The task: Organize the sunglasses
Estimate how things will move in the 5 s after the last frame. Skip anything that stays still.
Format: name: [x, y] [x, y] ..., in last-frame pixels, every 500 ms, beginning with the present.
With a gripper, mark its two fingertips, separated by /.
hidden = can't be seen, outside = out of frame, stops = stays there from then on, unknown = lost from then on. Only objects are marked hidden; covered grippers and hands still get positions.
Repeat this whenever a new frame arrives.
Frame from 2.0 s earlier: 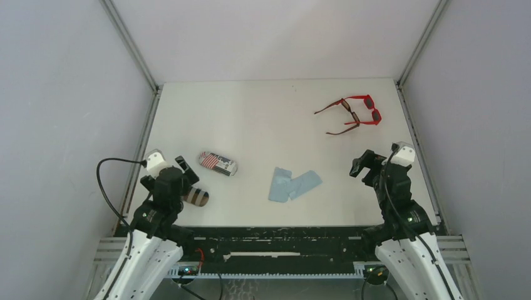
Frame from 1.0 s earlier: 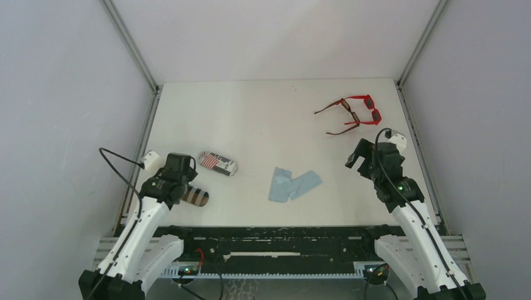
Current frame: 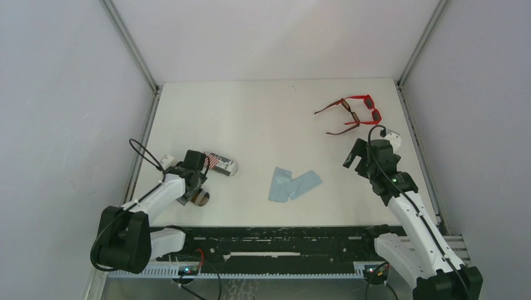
brown plaid glasses case: [192, 194] [194, 188] [216, 171] [242, 169] [267, 172] [276, 174] [277, 176] [277, 178] [276, 179] stops
left gripper: [194, 186]/[184, 204] [198, 182]/[188, 198] [222, 167]/[216, 181] [247, 165]/[244, 178] [269, 168]/[271, 180] [277, 168]/[279, 183] [278, 170]/[278, 186] [278, 172]/[277, 188] [277, 173]/[276, 189] stops
right gripper: [344, 166]/[358, 174] [344, 165]/[358, 173] [339, 169]/[354, 176] [324, 168]/[332, 179] [307, 166]/[304, 182] [295, 162]/[295, 186] [285, 163]/[284, 187] [281, 165]/[279, 186] [281, 167]/[279, 186] stops

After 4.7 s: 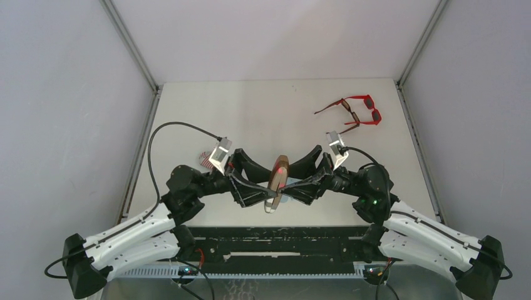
brown plaid glasses case: [277, 183] [277, 182] [276, 167] [279, 156] [283, 146] [284, 145] [284, 147] [284, 148] [284, 149] stops
left gripper: [278, 177]/[276, 195] [276, 175]/[276, 192] [270, 163]/[275, 174] [253, 163]/[252, 179] [236, 163]/[230, 184] [227, 168]/[220, 188] [222, 173]/[217, 192] [224, 173]/[218, 193] [226, 173]/[220, 194] [229, 172]/[223, 195] [242, 165]/[235, 183]
right gripper: [283, 171]/[280, 191] [285, 170]/[280, 189] [286, 162]/[279, 172] [282, 153]/[281, 163] [277, 144]/[282, 155] [278, 140]/[282, 152] [280, 137]/[282, 152] [282, 137]/[284, 153] [279, 139]/[290, 153] [277, 139]/[297, 154] [298, 145]/[301, 159]

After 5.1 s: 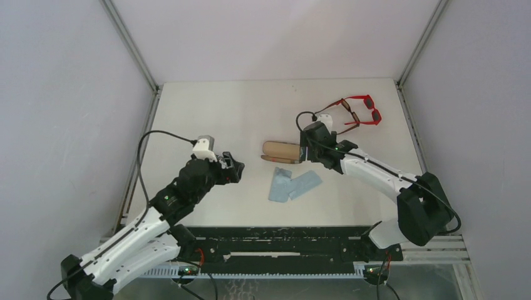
brown plaid glasses case: [281, 152] [282, 152] [283, 152] [280, 147] [276, 137] stops
light blue cleaning cloth: [280, 185] [280, 185] [280, 185] [280, 185] [280, 185] [280, 185] [280, 185] [280, 185] [279, 186] [273, 191] [266, 195]
left gripper: [244, 164]/[237, 181] [251, 167]/[243, 181] [251, 167]/[243, 181] [250, 166]/[242, 181] [248, 165]/[241, 180] [246, 168]/[239, 183] [244, 174]/[236, 189] [239, 176]/[231, 191] [235, 176]/[227, 192] stops
right gripper: [301, 146]/[301, 160] [302, 144]/[302, 156] [301, 142]/[301, 152] [298, 139]/[298, 148] [294, 131]/[293, 140] [286, 145]/[287, 157] [275, 172]/[279, 185] [266, 187]/[271, 199] [264, 190]/[268, 202] [260, 196]/[265, 206] [262, 190]/[266, 198]

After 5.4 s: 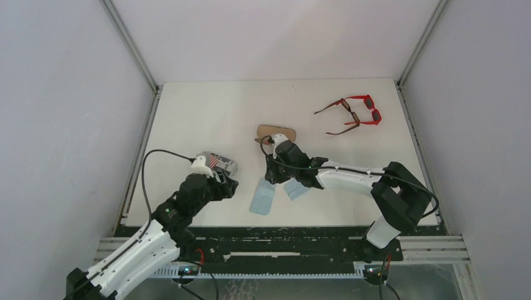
light blue cleaning cloth: [263, 196] [263, 196] [263, 196] [262, 192] [261, 187] [262, 187] [262, 188] [262, 188] [262, 188] [258, 189] [254, 190]
left gripper: [238, 182]/[231, 197] [245, 192]/[239, 205] [251, 202]/[248, 213] [252, 195]/[248, 203] [251, 185]/[247, 191] [252, 189]/[248, 196] [253, 197]/[249, 205] [254, 197]/[251, 205] [253, 197]/[251, 205] [247, 196]/[245, 203] [242, 193]/[240, 201]
right gripper: [266, 177]/[272, 184] [274, 178]/[279, 186] [282, 180]/[286, 187] [282, 181]/[286, 188] [281, 181]/[286, 189] stops

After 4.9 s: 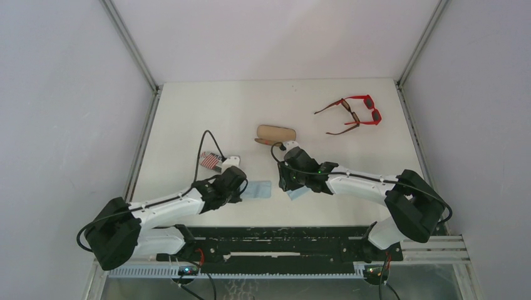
right gripper: [280, 184]/[285, 191] [280, 185]/[285, 192] [280, 185]/[285, 193] [280, 186]/[285, 193] [276, 187]/[281, 195] [271, 189]/[275, 196] [270, 189]/[275, 196] [270, 189]/[275, 196] [269, 189]/[272, 197] [266, 190]/[270, 198] [265, 191]/[268, 198]

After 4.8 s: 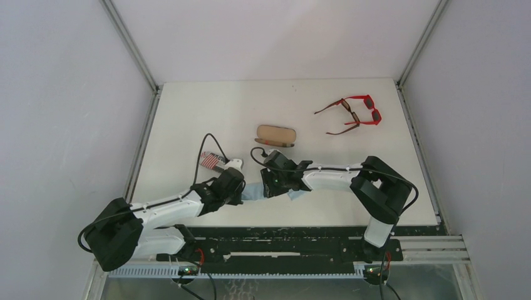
left gripper: [242, 196]/[241, 204] [243, 195]/[241, 204] [245, 193]/[242, 205] [247, 191]/[244, 204] [249, 190]/[246, 203] [249, 189]/[246, 201] [249, 189]/[246, 200] [248, 191]/[246, 199] [247, 193]/[246, 199] [247, 191]/[245, 197] [251, 187]/[246, 200]

